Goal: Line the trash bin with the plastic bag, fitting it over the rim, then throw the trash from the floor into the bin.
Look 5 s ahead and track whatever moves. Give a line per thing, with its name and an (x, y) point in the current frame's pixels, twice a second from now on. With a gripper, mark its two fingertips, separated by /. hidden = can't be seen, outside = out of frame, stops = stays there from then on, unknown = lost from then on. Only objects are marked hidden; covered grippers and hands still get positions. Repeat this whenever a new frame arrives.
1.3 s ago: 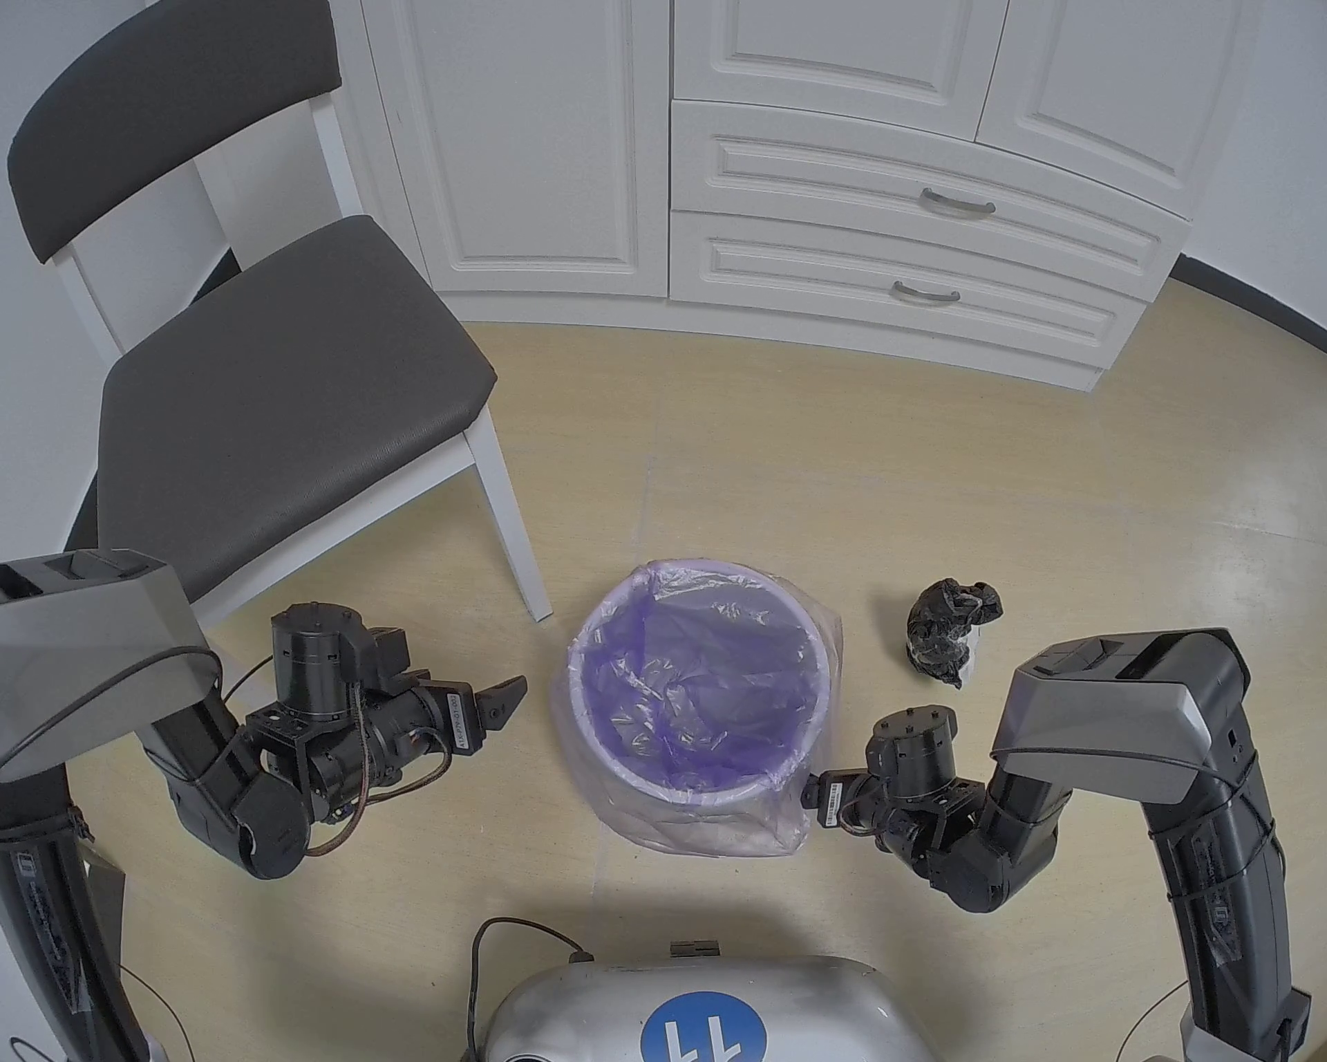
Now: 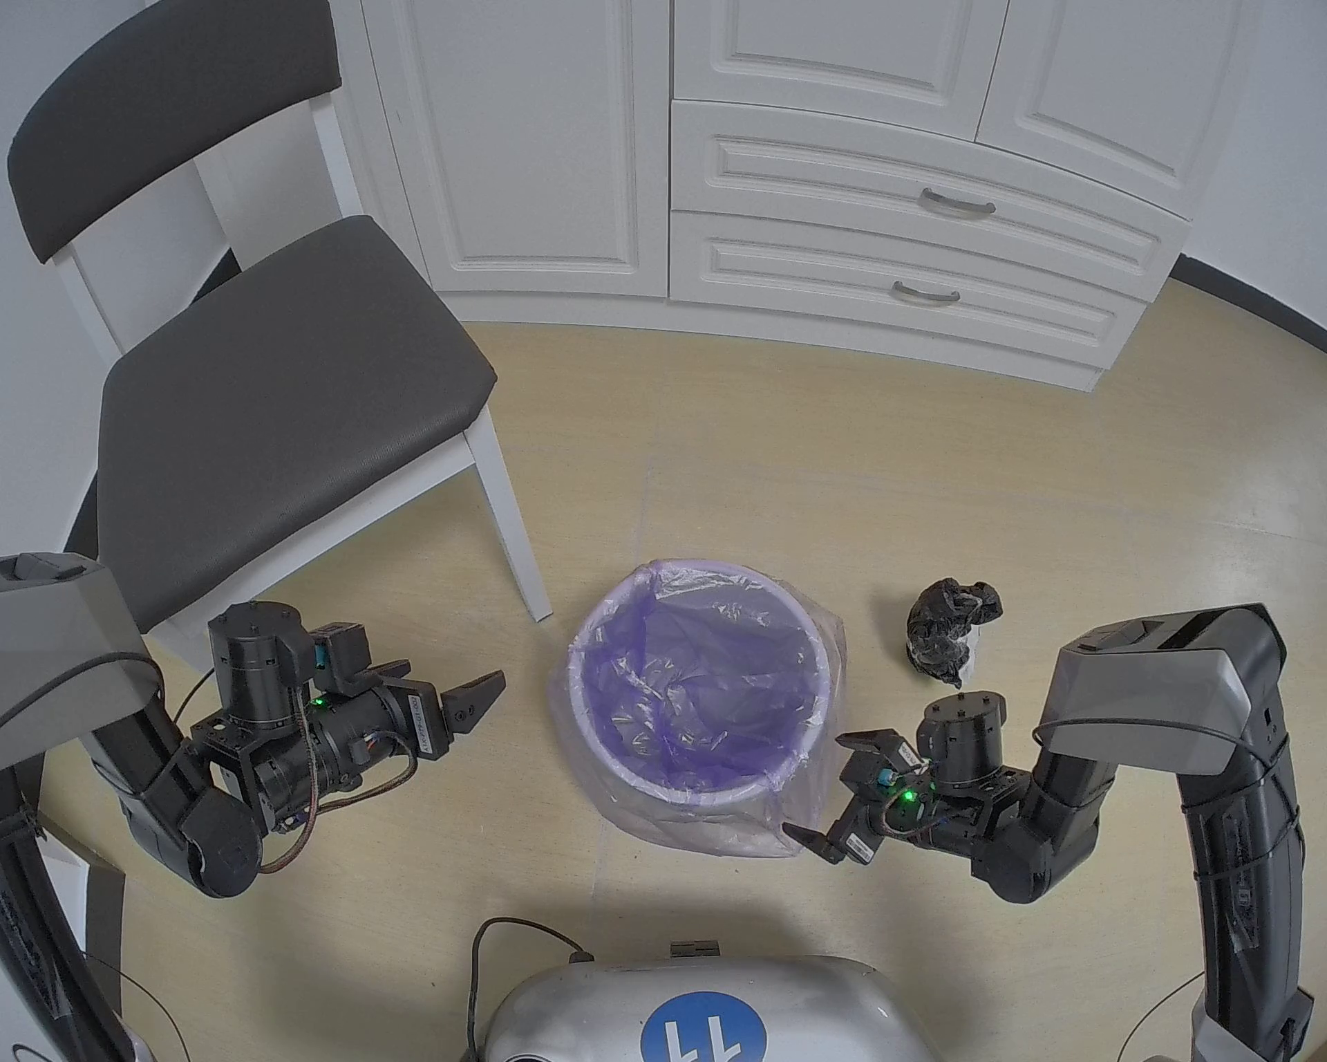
robot's left gripper: (406, 669)/(497, 678) (407, 668)/(497, 677) (406, 670)/(497, 678) (408, 672)/(498, 681) (406, 662)/(497, 672) (407, 669)/(497, 681) (422, 706)/(511, 724) (463, 673)/(546, 690) (499, 685)/(577, 705) (480, 692)/(560, 712) (421, 714)/(513, 739)
robot's right gripper: (791, 825)/(841, 743) (757, 800)/(807, 720) (782, 760)/(784, 755) (789, 783)/(791, 779) (774, 792)/(801, 752) (779, 801)/(833, 723) (852, 817)/(922, 745) (907, 716)/(992, 672) (974, 607)/(1062, 579) (986, 600)/(1073, 574) (1030, 642)/(1116, 611)

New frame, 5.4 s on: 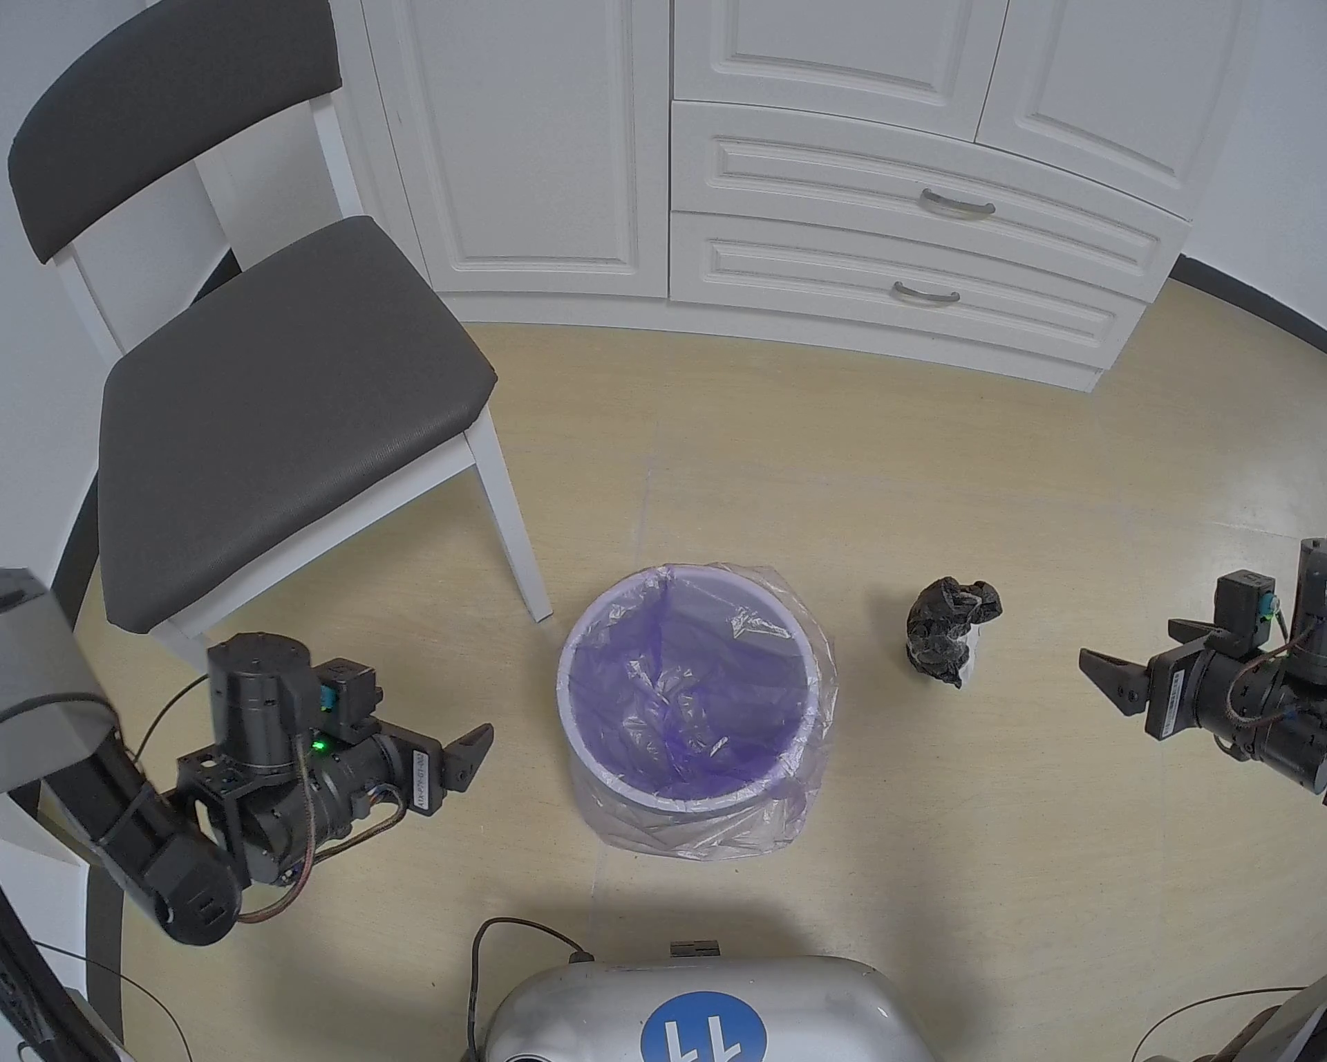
robot's left gripper: (379, 698)/(484, 731) (312, 642)/(428, 673) (190, 541)/(300, 547) (176, 548)/(284, 555) (175, 550)/(284, 558) (175, 552)/(283, 559) (170, 548)/(277, 555) stops
robot's right gripper: (1087, 655)/(1171, 627) (1060, 556)/(1144, 569) (982, 540)/(1060, 571) (940, 562)/(1007, 602) (943, 561)/(1005, 603) (951, 574)/(1012, 615) (930, 584)/(989, 626) (920, 612)/(978, 651) (904, 613)/(962, 652) (908, 607)/(964, 646) (934, 618)/(943, 625)

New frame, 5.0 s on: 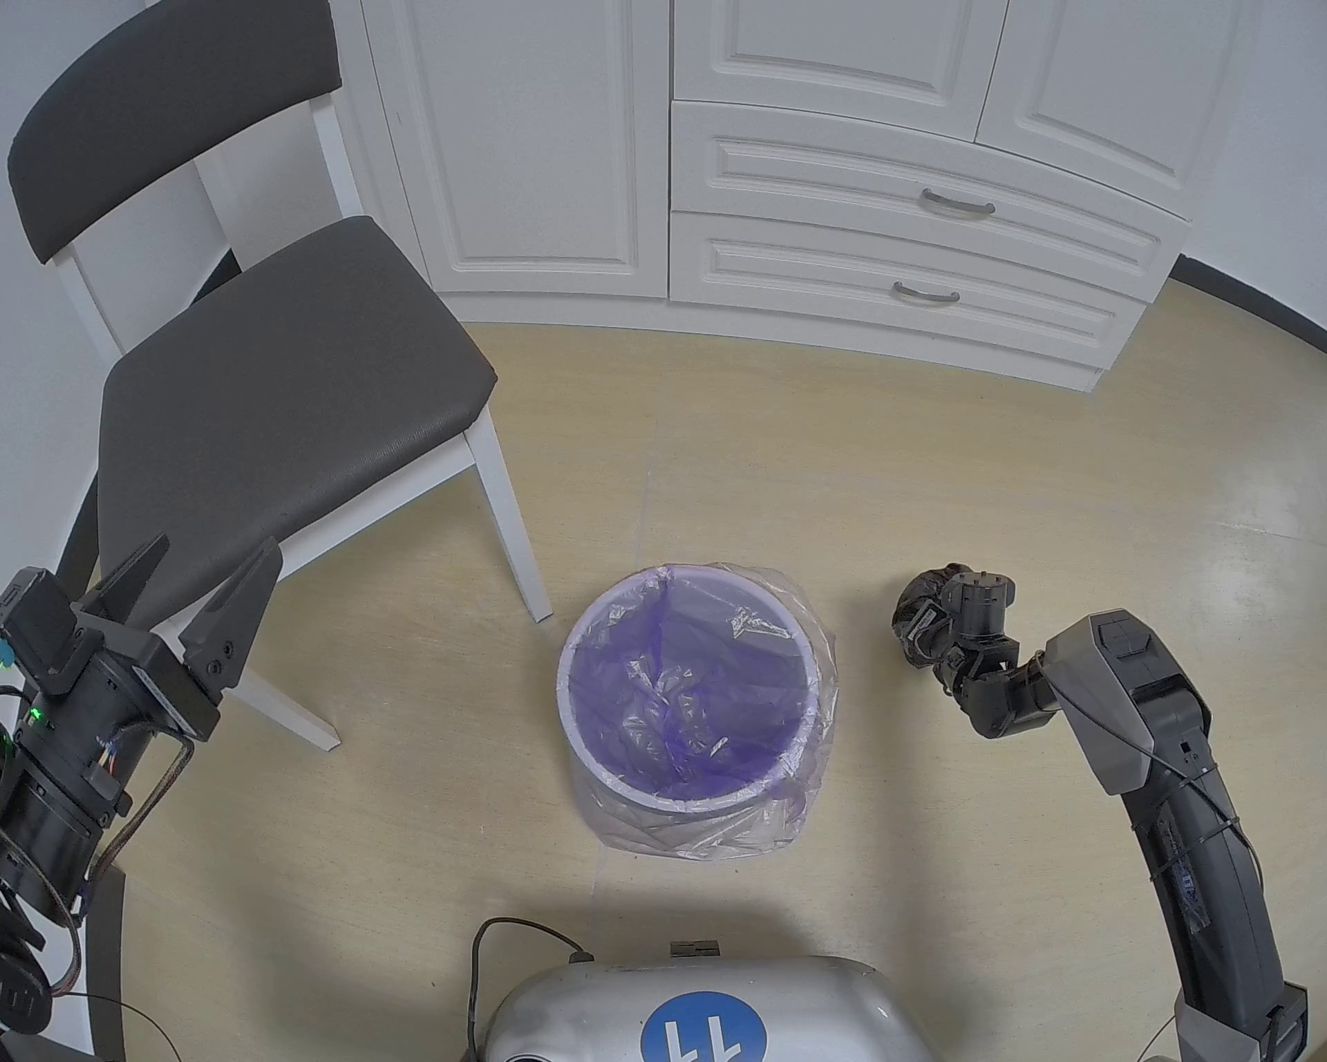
crumpled black and white wrapper: (933, 616) (968, 600) (1002, 583) (1016, 595) (1016, 626) (1016, 658) (922, 658) (785, 636) (726, 622) (678, 651) (686, 668)
robot's left gripper: (164, 544)/(270, 550) (165, 552)/(271, 560) (169, 552)/(276, 562) (169, 546)/(279, 560) (144, 517)/(256, 538) (88, 446)/(204, 468) (58, 431)/(171, 444) (29, 433)/(138, 437) (17, 423)/(125, 424) (8, 417)/(114, 417) (8, 418)/(115, 418)
robot's right gripper: (934, 618)/(943, 625) (942, 645)/(946, 648) (996, 608)/(1002, 610) (1057, 576)/(1065, 576) (1092, 673)/(1099, 668) (1055, 720)/(1062, 713) (946, 652)/(956, 652) (792, 645)/(804, 649) (730, 611)/(741, 619) (679, 632)/(689, 640) (699, 650)/(707, 656)

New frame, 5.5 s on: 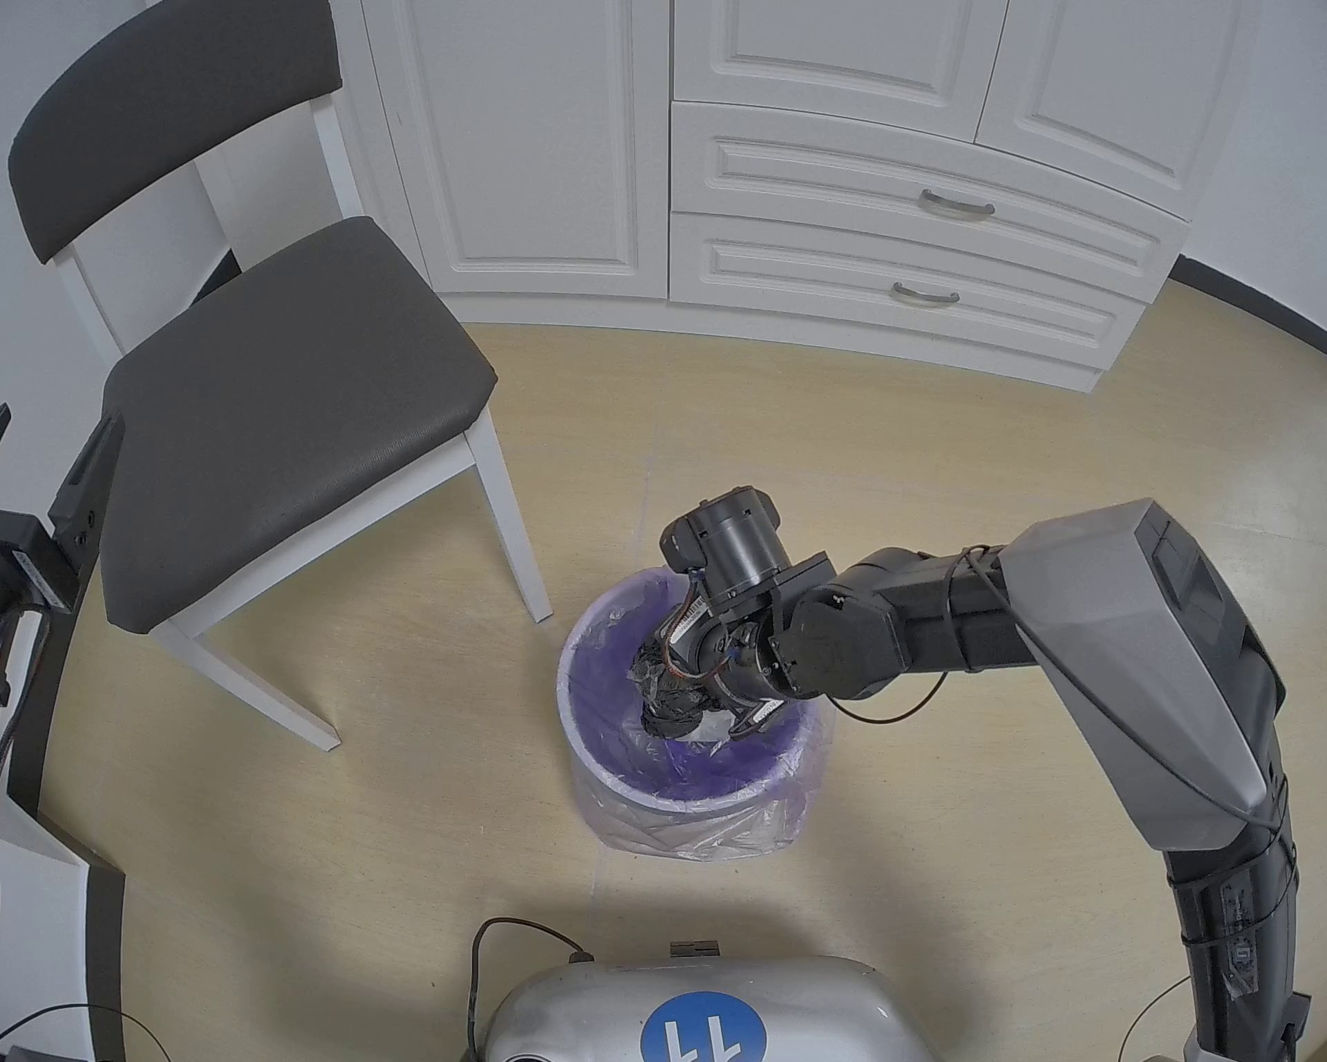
crumpled black and white wrapper: (686, 676) (682, 687) (680, 699) hidden hidden hidden hidden hidden (672, 701) stops
robot's left gripper: (6, 417)/(112, 416) (4, 418)/(111, 417) (5, 420)/(111, 419) (5, 419)/(111, 419) (1, 417)/(109, 419) (1, 420)/(110, 425) (1, 420)/(110, 425) (1, 419)/(109, 424) (2, 422)/(110, 429) (12, 444)/(123, 457) (31, 510)/(141, 528)
robot's right gripper: (696, 662)/(703, 668) (684, 673)/(691, 678) (687, 695)/(694, 700) (687, 709)/(694, 713) (705, 708)/(712, 712) (687, 709)/(694, 713) (655, 695)/(728, 730) (650, 665)/(743, 711) (683, 626)/(792, 664) (772, 672)/(894, 674) (967, 673)/(1078, 646)

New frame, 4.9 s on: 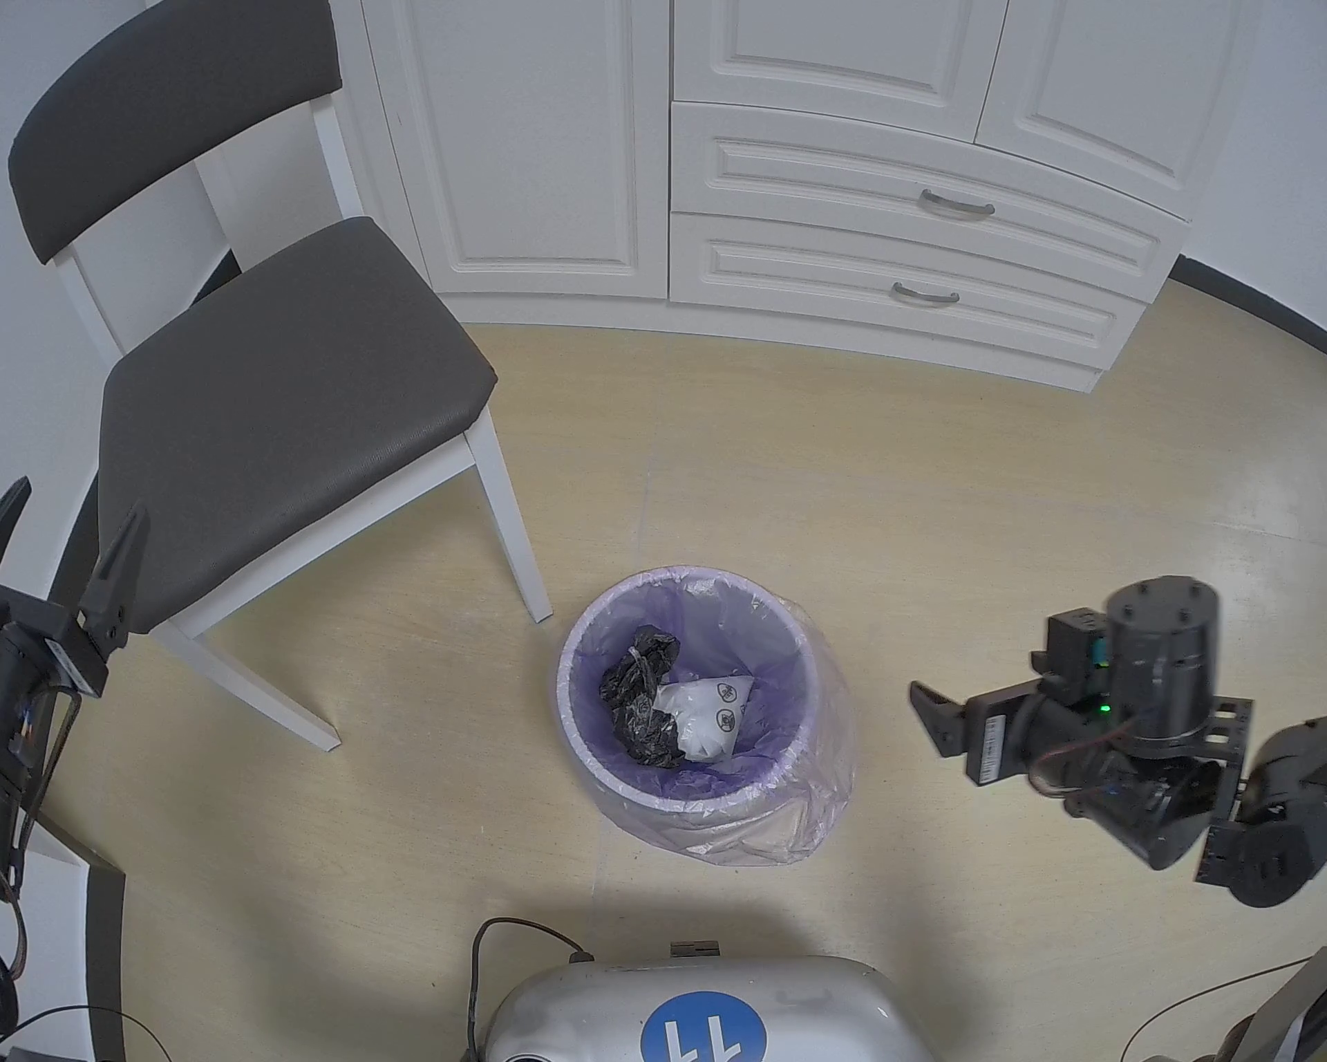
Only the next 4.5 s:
robot's left gripper: (27, 492)/(138, 512) (28, 555)/(129, 564) (1, 638)/(97, 661) outside/(17, 751) outside/(13, 813) outside/(60, 863) (8, 867)/(97, 895) (7, 871)/(94, 894) (15, 875)/(103, 900) (14, 873)/(103, 900)
robot's right gripper: (921, 687)/(1035, 659) (1168, 655)/(1257, 642) outside outside outside (1282, 857)/outside (1262, 876)/(1323, 843) stops

